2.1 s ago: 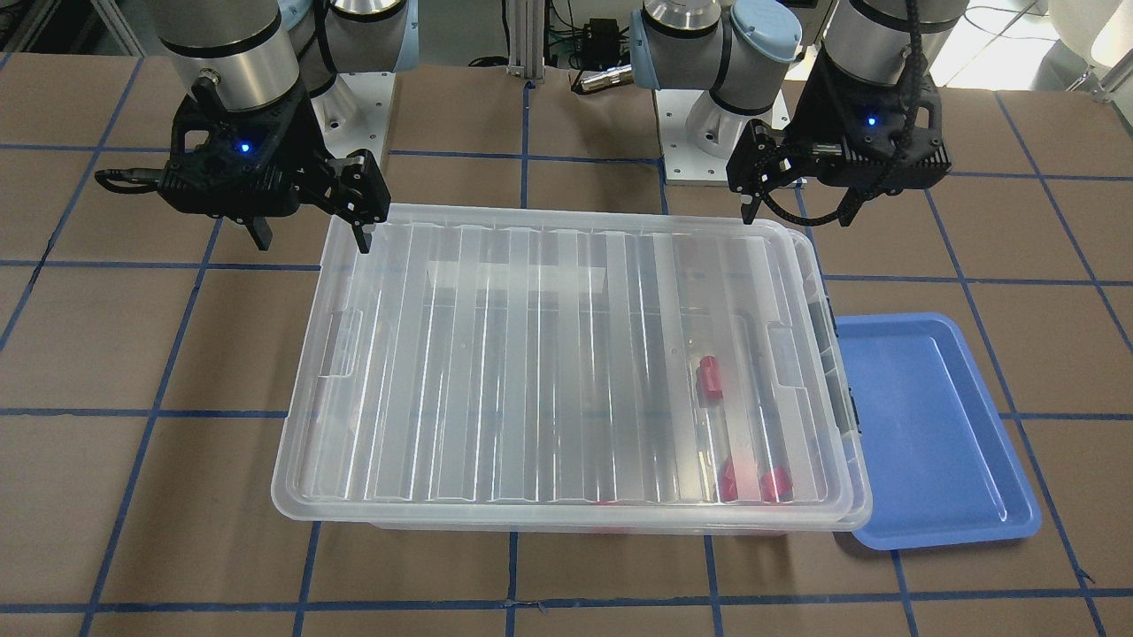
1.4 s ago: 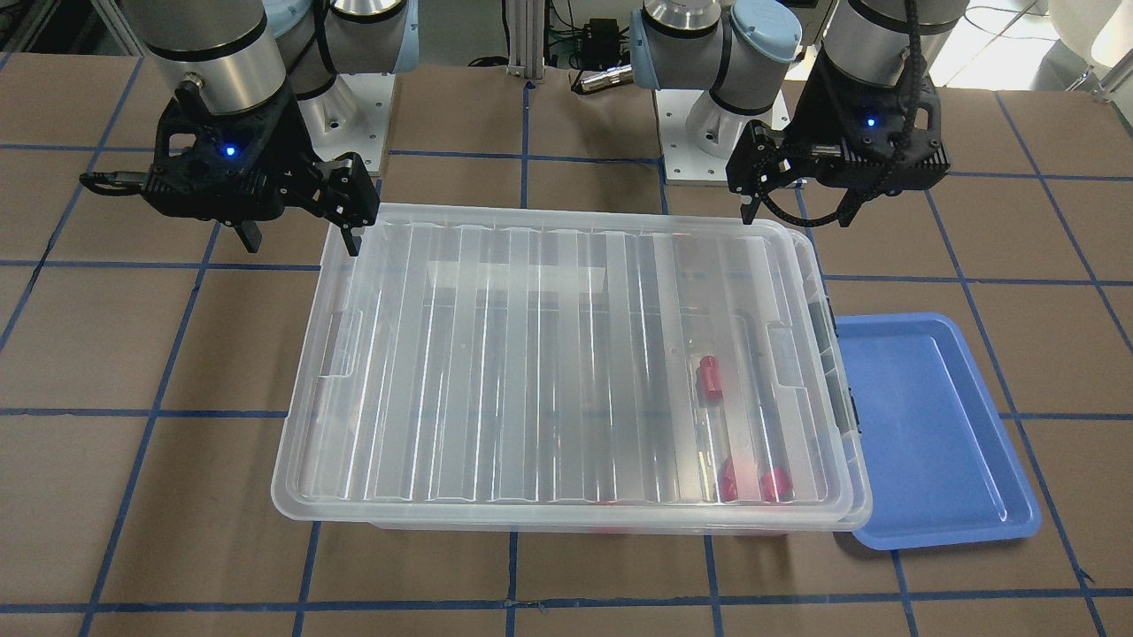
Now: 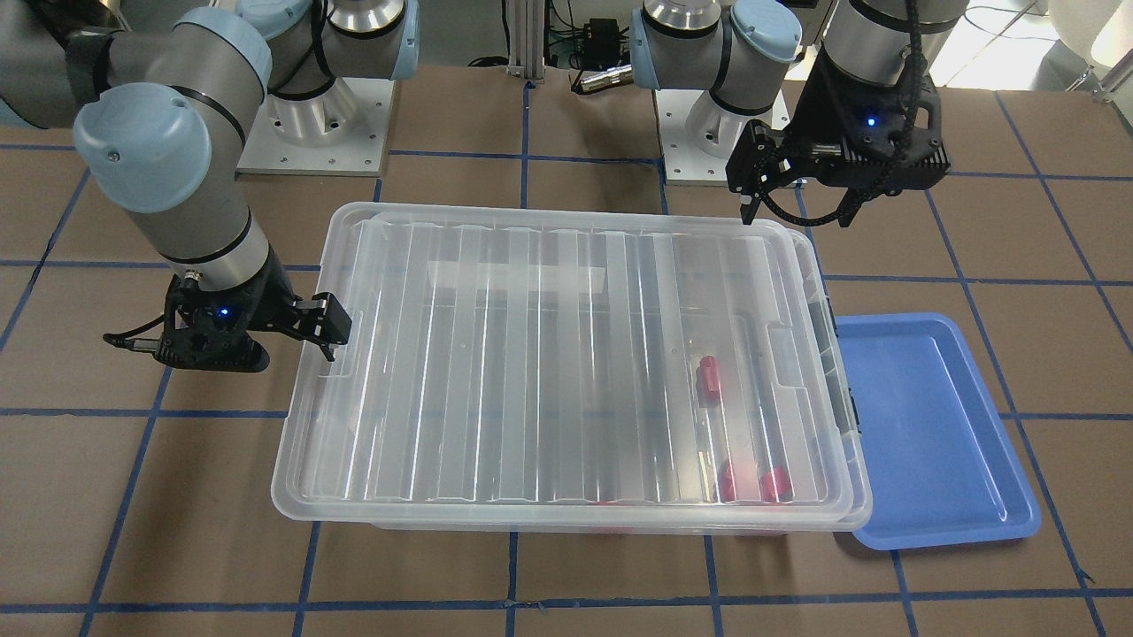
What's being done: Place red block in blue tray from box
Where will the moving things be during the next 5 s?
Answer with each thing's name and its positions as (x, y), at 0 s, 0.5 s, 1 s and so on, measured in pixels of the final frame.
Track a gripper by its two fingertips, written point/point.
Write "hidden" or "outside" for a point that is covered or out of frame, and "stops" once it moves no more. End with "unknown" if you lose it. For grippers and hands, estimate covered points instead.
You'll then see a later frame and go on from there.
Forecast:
clear plastic box lid: (568, 361) (531, 360) (493, 358) (461, 357) (434, 356) (418, 356) (411, 356) stops
robot's left gripper: (835, 222)/(748, 220) (835, 222)/(748, 220) (836, 222)/(748, 220) (836, 222)/(748, 220) (836, 224)/(749, 222) (838, 225)/(750, 224) (826, 238)/(741, 237) (799, 305)/(721, 305) (770, 336)/(702, 339) (756, 347)/(692, 351) (750, 361)/(690, 366)
robot's right gripper: (328, 352)/(251, 348) (288, 353)/(206, 343) (251, 355)/(166, 341) (202, 354)/(117, 338) (177, 353)/(91, 336) (153, 351)/(66, 334) (146, 347)/(58, 329) (209, 291)/(119, 284) (307, 260)/(218, 249) (305, 260)/(216, 247) (300, 258)/(209, 245)

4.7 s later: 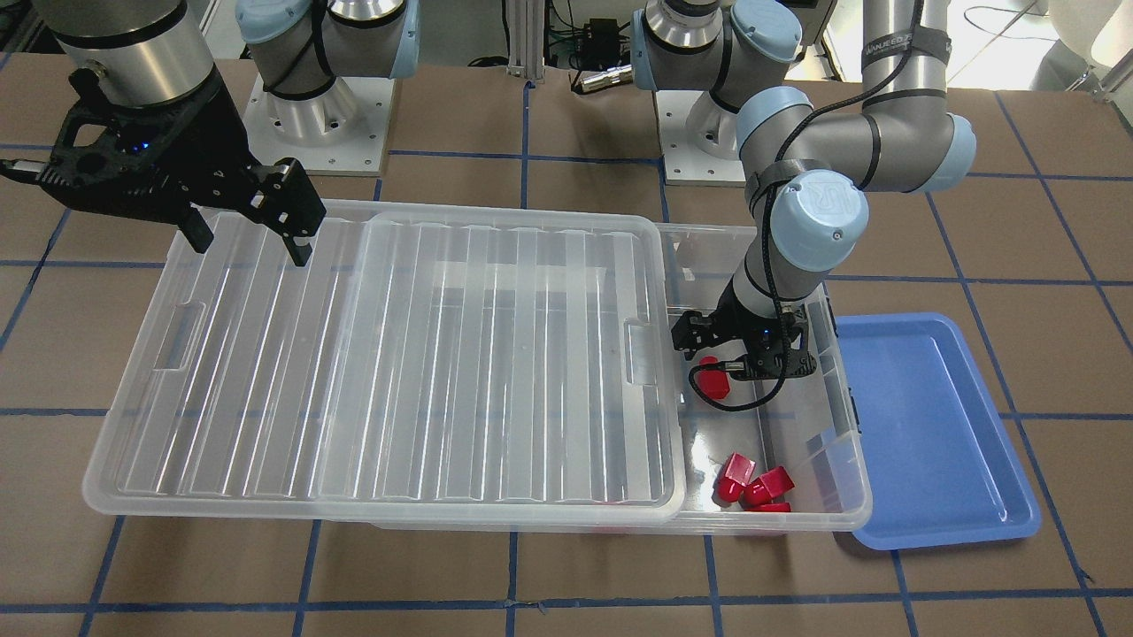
clear plastic box lid: (405, 356) (405, 356) (405, 356) (405, 356) (405, 356) (405, 356) (405, 356) (405, 356) (405, 356) (415, 356) (440, 356)
red block: (712, 379) (712, 381) (713, 383) (727, 377) (754, 364) (797, 351) (881, 339) (895, 366) (901, 397) (905, 416) (905, 416)
robot's left gripper: (752, 350)/(690, 354) (748, 369)/(689, 375) (730, 379)/(695, 383) (724, 382)/(702, 384) (750, 377)/(726, 379) (798, 344)/(770, 346) (876, 335)/(846, 337) (952, 354)/(925, 353) (929, 403)/(906, 403) (938, 406)/(902, 407) (965, 376)/(897, 375)
robot's right gripper: (301, 259)/(211, 246) (299, 258)/(208, 246) (298, 259)/(208, 246) (298, 259)/(207, 246) (301, 259)/(211, 247) (301, 259)/(211, 247) (299, 259)/(208, 247) (265, 267)/(173, 256) (144, 281)/(54, 269) (105, 287)/(14, 270) (136, 297)/(52, 282)

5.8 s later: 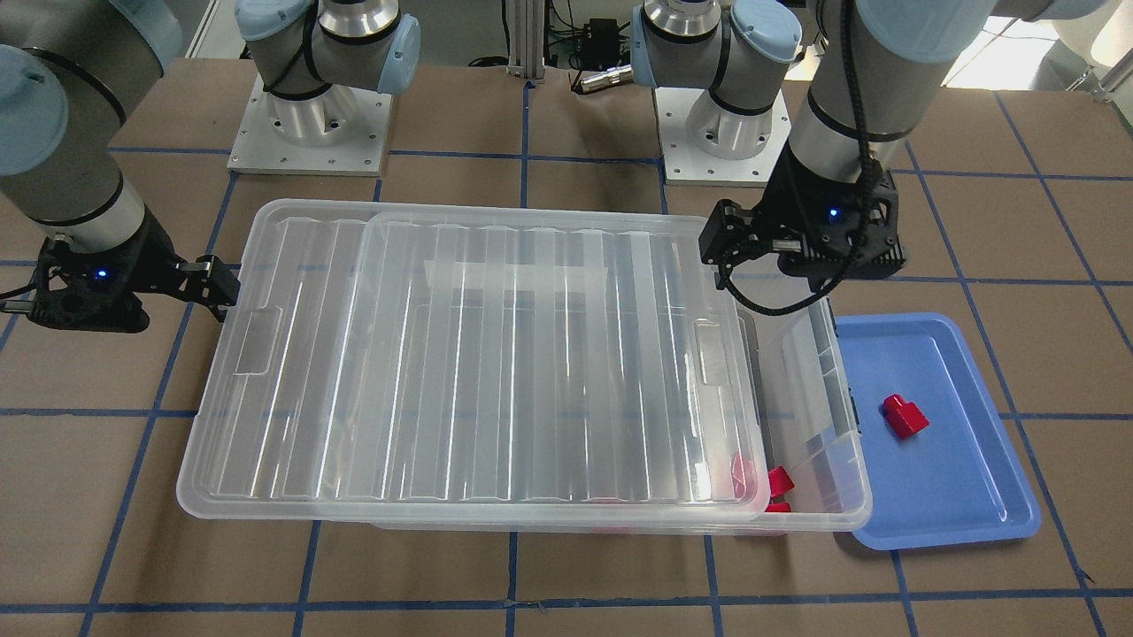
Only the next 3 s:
clear plastic box lid: (482, 357) (517, 359) (551, 361) stops
robot's left gripper: (809, 287)/(725, 285) (795, 255)/(708, 251) (798, 252)/(711, 248) (818, 242)/(729, 240) (831, 238)/(744, 237) stops
robot's right gripper: (221, 314)/(141, 310) (275, 317)/(194, 317) (299, 316)/(219, 319) (289, 313)/(205, 316) (304, 262)/(208, 261) (312, 255)/(216, 251) (313, 254)/(217, 250)

